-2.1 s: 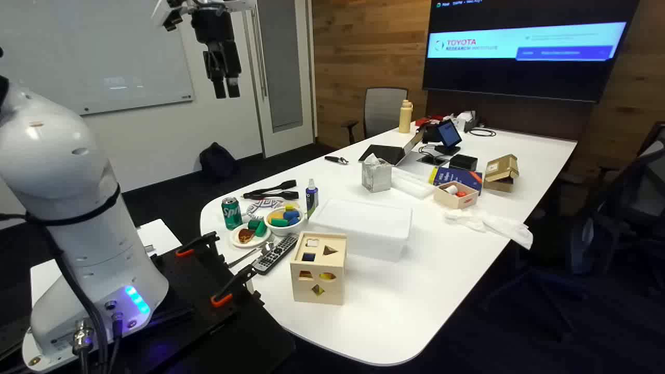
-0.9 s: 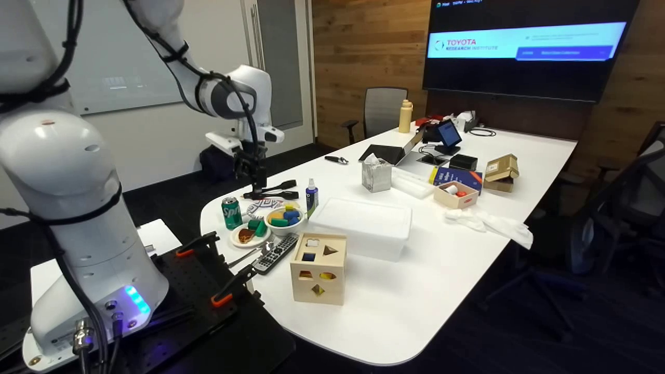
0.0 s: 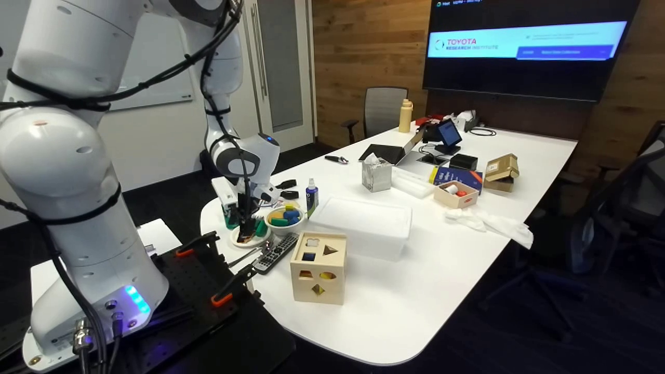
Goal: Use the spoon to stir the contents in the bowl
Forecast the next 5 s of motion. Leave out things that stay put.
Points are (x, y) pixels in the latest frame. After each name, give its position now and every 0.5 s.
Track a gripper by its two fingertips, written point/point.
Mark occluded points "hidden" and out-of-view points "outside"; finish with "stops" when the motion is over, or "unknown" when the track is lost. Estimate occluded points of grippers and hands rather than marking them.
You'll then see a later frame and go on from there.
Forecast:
silver fork: (247, 255) (247, 255) (247, 255) (247, 255) (247, 255) (247, 255) (249, 253) (247, 249) (247, 231) (255, 206) (260, 200)
gripper: (241, 242)/(232, 225) (242, 255)/(237, 238) (242, 263)/(237, 246) (250, 266)/(245, 250) (257, 263)/(250, 248) (254, 259)/(250, 252) (251, 258)/(251, 258) (247, 256)/(247, 256) (248, 238)/(248, 238) (256, 214)/(256, 214) (261, 205)/(261, 205)

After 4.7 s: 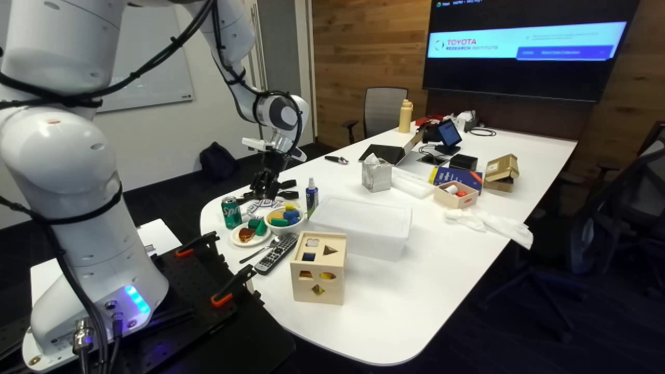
silver fork: (259, 197) (261, 202) (263, 207) (265, 211) (274, 213) (281, 212) (277, 206) (265, 204) (263, 207) (262, 210) (270, 212)
gripper: (257, 205)/(257, 205) (263, 212)/(263, 212) (266, 222)/(266, 222) (265, 220)/(265, 220) (270, 223)/(270, 223) (279, 218)/(279, 218) (278, 210)/(278, 210) (262, 210)/(262, 210) (257, 216)/(257, 216) stops

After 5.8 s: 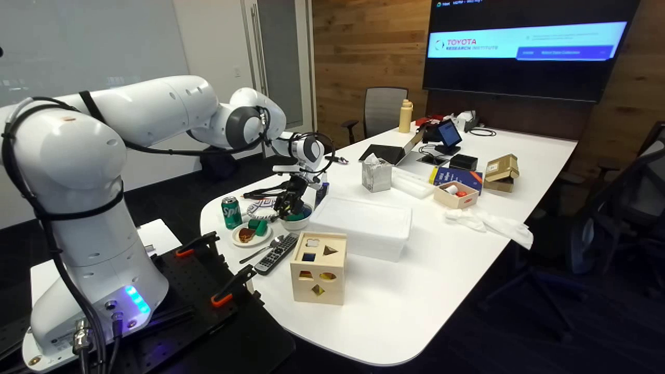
silver fork: (283, 215) (287, 211) (281, 201) (268, 198) (264, 204) (265, 209) (274, 212) (283, 215) (290, 216) (296, 214) (294, 210)
gripper: (280, 221)/(280, 221) (287, 216)/(287, 216) (279, 204)/(279, 204) (265, 206)/(265, 206) (261, 212)/(261, 212) (264, 214)/(264, 214) (274, 220)/(274, 220) (280, 222)/(280, 222) (292, 223)/(292, 223) (298, 218)/(298, 218) (293, 215)/(293, 215)

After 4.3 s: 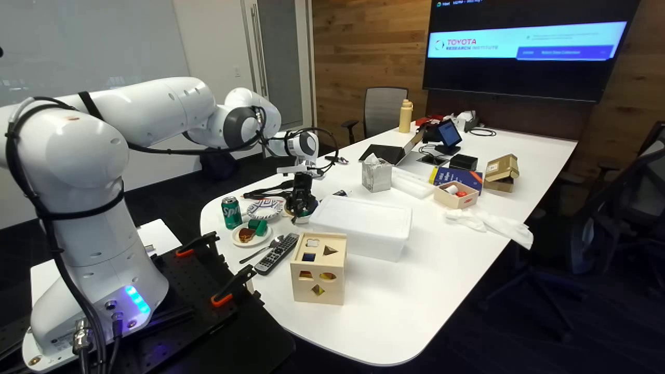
silver fork: (296, 215) (296, 212) (290, 208) (283, 210) (281, 212) (283, 212) (269, 213) (262, 220) (263, 230) (262, 237) (260, 241)
gripper: (297, 219)/(297, 219) (295, 216)/(295, 216) (292, 209)/(292, 209) (280, 209)/(280, 209) (280, 218)/(280, 218) (284, 215)/(284, 215) (270, 215)/(270, 215) (258, 230)/(258, 230) (266, 235)/(266, 235) (263, 243)/(263, 243) (261, 246)/(261, 246)

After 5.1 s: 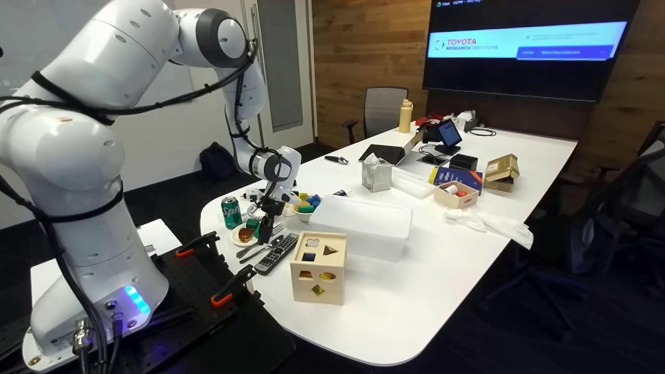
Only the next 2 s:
gripper: (260, 247)/(260, 247) (262, 250)/(262, 250) (266, 252)/(264, 248) (276, 247)/(267, 236) (282, 228)/(271, 218)

